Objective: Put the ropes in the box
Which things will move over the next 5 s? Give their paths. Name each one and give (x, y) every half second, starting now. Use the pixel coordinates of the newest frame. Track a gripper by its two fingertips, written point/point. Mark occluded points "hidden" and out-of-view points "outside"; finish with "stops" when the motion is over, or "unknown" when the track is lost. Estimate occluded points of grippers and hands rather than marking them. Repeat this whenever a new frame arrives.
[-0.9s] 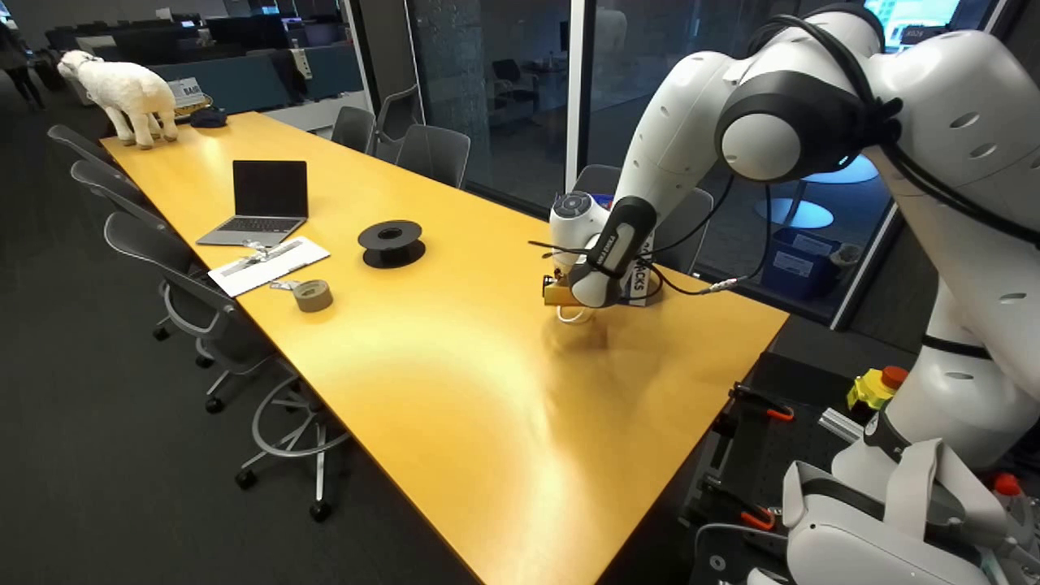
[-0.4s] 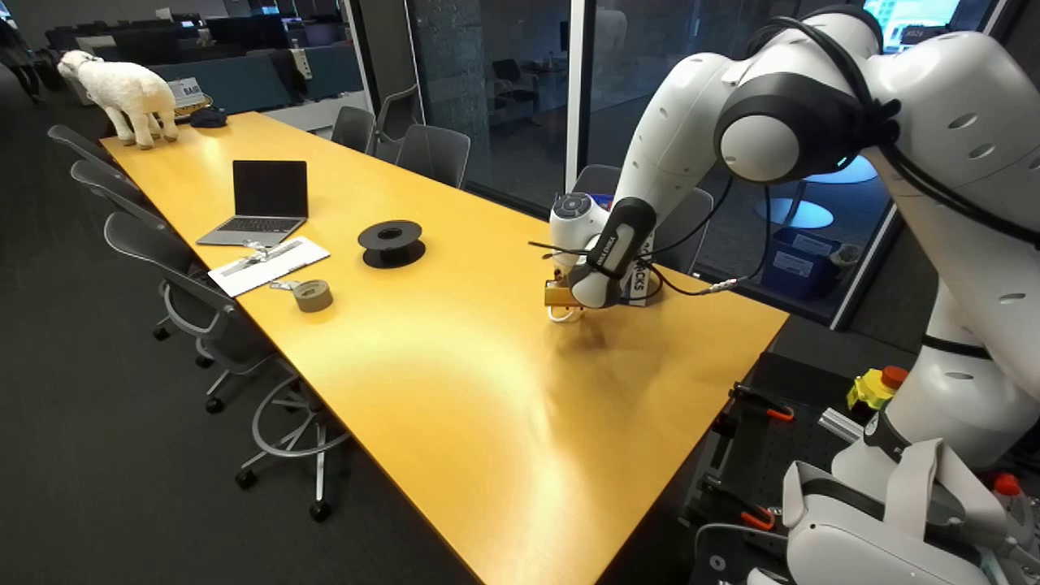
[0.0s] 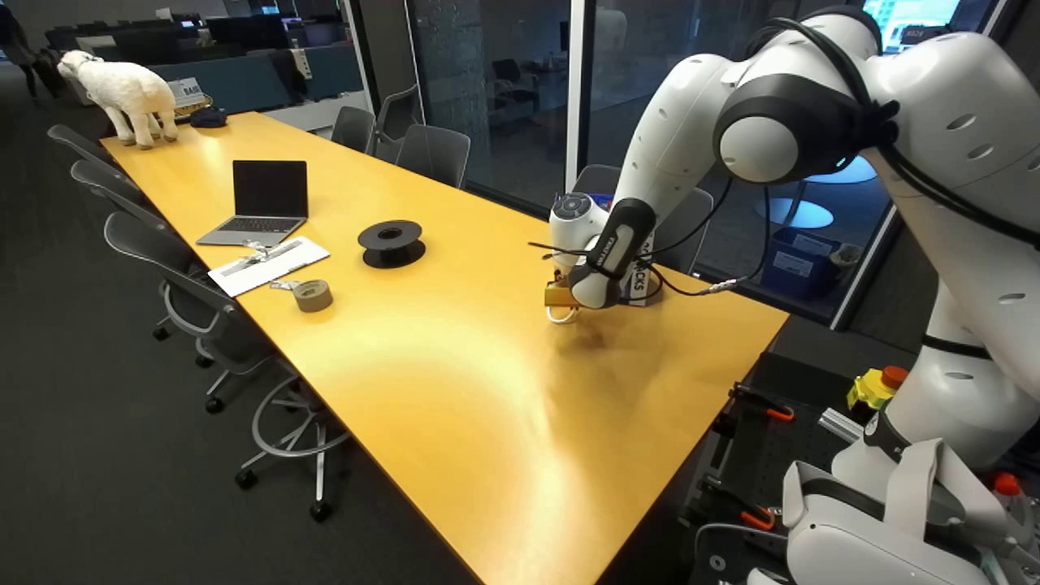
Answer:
white rope: (561, 312) (564, 302) (579, 267) (593, 224) (590, 193) (591, 179) (592, 165) (593, 154) hidden hidden hidden
gripper: (577, 307)/(573, 307) (573, 290)/(569, 290) (585, 232)/(580, 231) (594, 183)/(590, 181) (593, 144)/(590, 141) (589, 113)/(586, 109) (597, 85)/(594, 81) (598, 101)/(594, 97) (603, 120)/(588, 108) (625, 139)/(588, 125) (653, 120)/(609, 118)

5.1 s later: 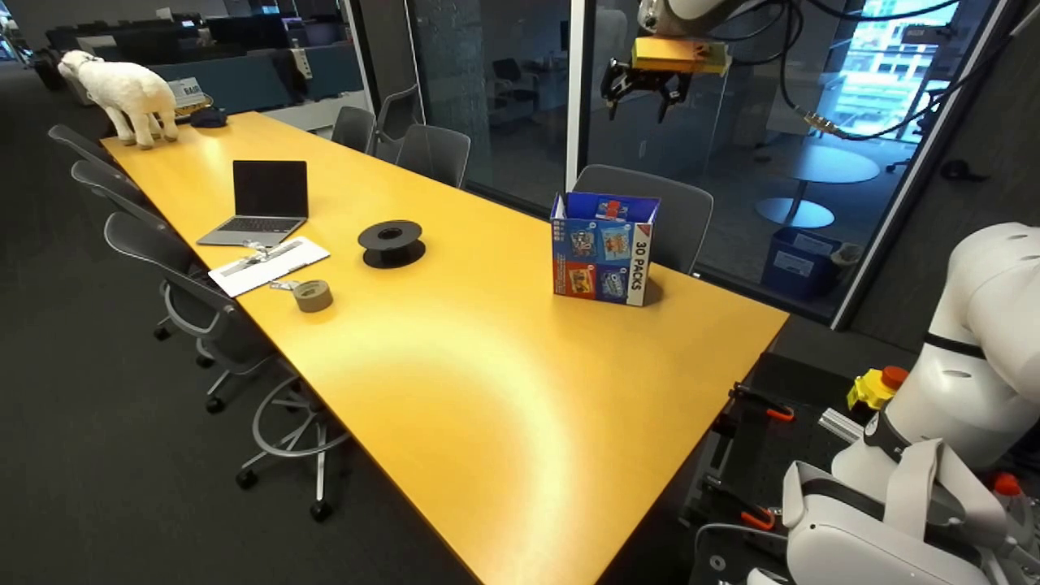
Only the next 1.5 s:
gripper: (660, 117)/(615, 116) (725, 112)/(682, 121) (747, 141)/(722, 153) (751, 169)/(751, 184)

